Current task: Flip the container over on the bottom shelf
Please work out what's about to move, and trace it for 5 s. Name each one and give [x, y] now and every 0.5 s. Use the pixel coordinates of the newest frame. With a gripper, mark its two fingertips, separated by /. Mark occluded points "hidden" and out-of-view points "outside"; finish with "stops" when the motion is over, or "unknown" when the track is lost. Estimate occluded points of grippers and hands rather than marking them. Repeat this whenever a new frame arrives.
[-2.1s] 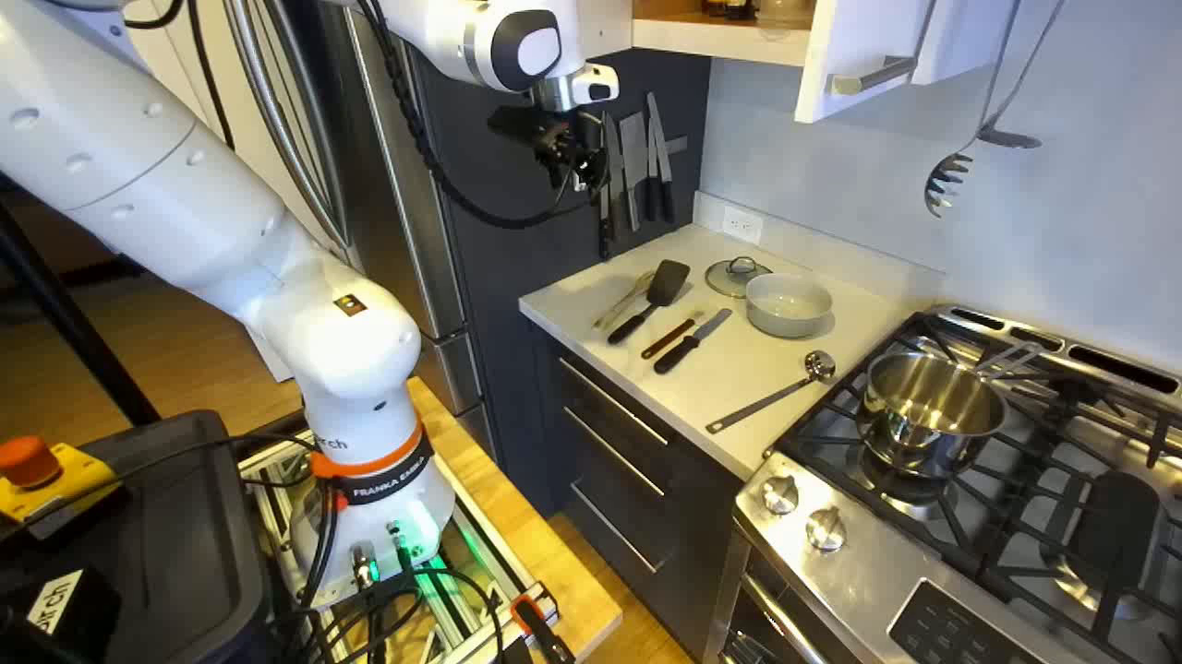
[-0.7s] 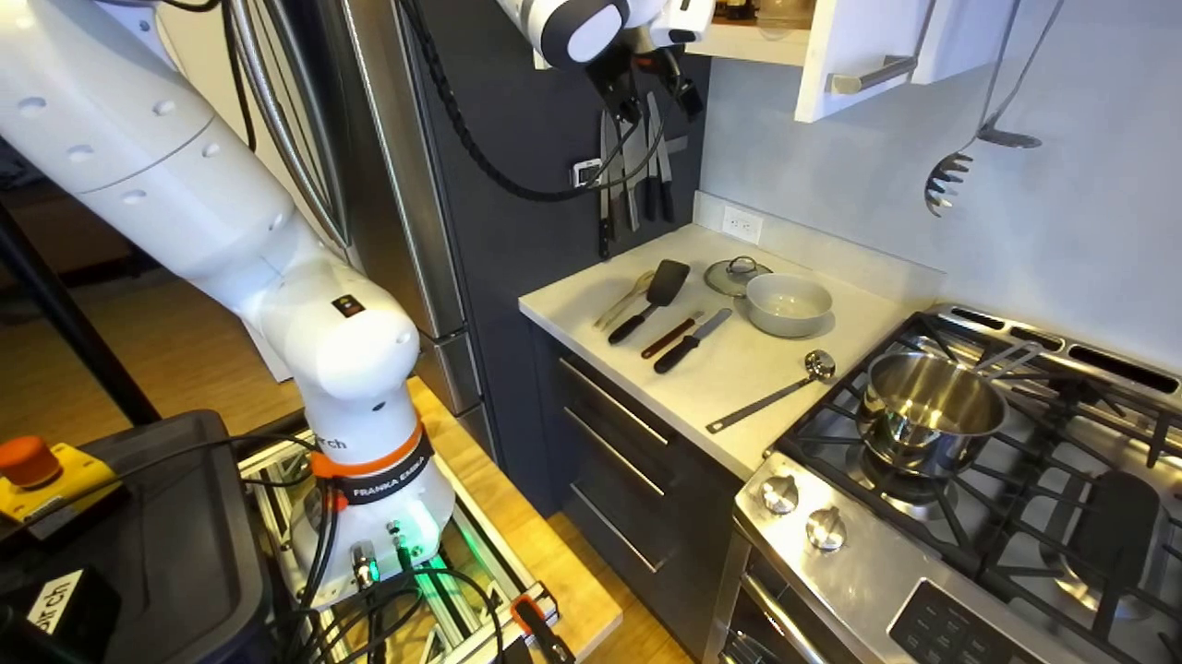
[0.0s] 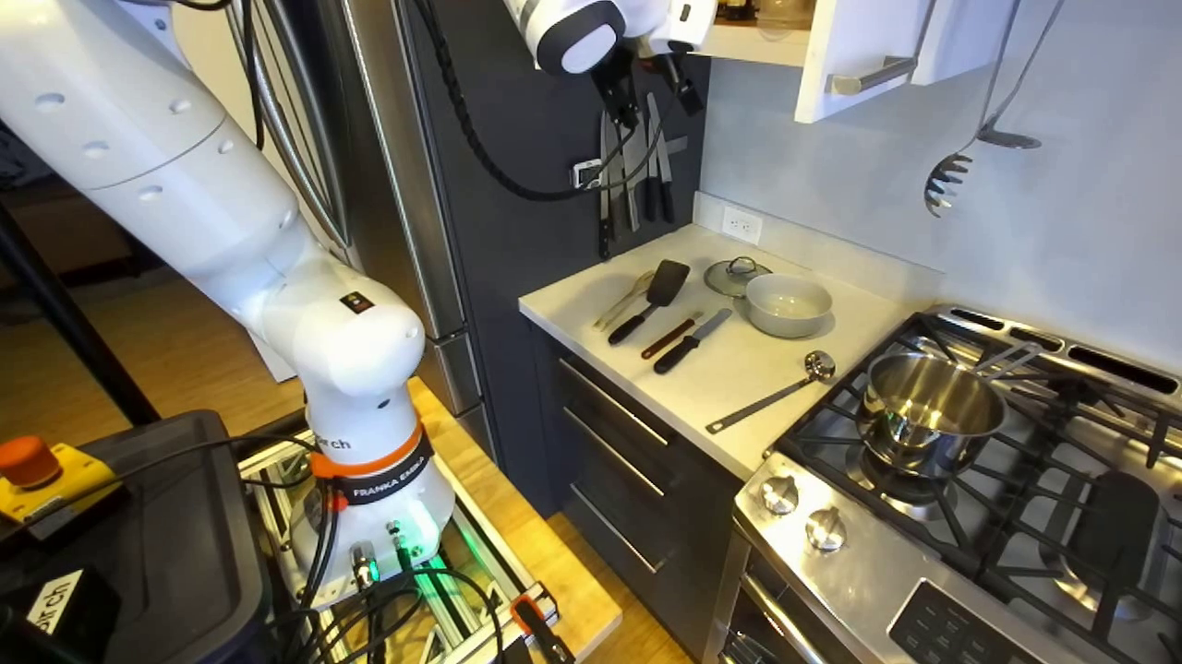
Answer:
gripper: [695, 111]/[673, 72] [712, 79]/[696, 30] [727, 36]/outside [729, 33]/outside [730, 14]/outside [740, 35]/outside [756, 42]/outside [762, 37]/outside [769, 28]/outside [775, 33]/outside [782, 27]/outside

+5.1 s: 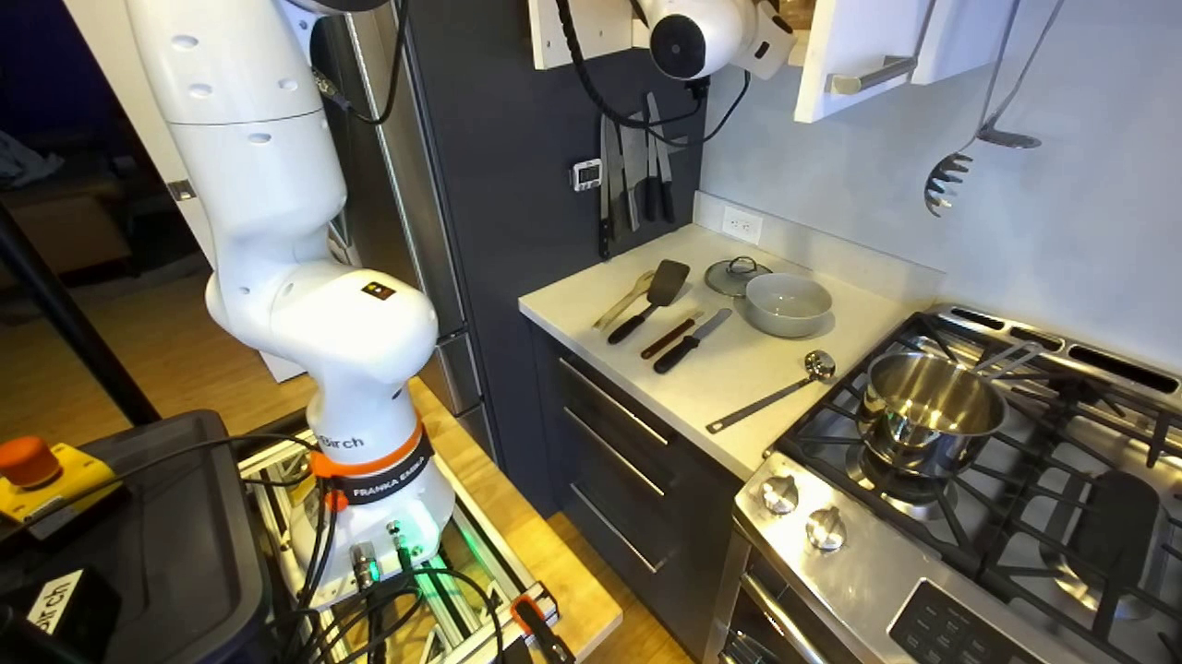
gripper: [782, 28]/outside [783, 25]/outside [787, 3]/outside outside outside outside outside outside outside outside outside

